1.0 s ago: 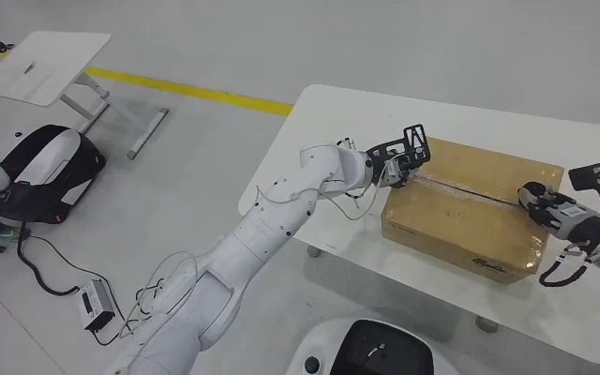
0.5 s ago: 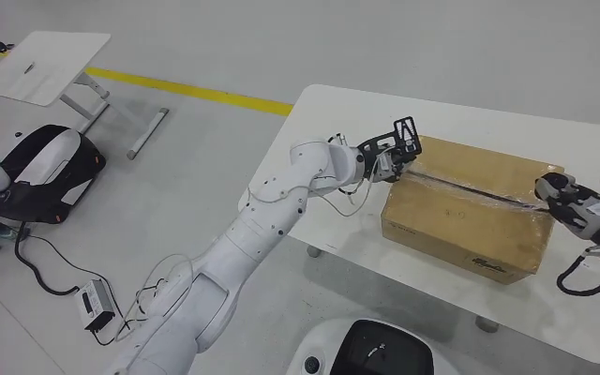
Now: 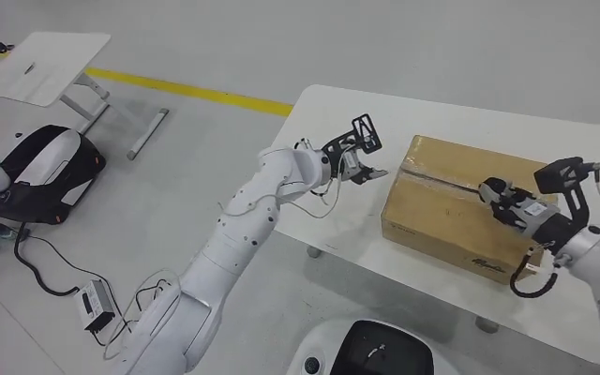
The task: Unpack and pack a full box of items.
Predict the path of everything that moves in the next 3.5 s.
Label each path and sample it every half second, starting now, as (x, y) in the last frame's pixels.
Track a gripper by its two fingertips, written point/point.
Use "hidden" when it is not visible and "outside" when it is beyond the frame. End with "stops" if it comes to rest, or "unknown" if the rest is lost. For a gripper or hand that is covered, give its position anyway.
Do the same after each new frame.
robot's left gripper: (370, 136)/(387, 178) (336, 126)/(365, 175) (336, 126)/(364, 175) (336, 126)/(364, 175) (305, 98)/(354, 132) (287, 98)/(340, 124) stops
robot's right gripper: (477, 186)/(478, 185) (433, 176)/(433, 176) (486, 182)/(487, 182) (592, 181)/(593, 181) outside outside (586, 182)/outside (586, 182)/outside

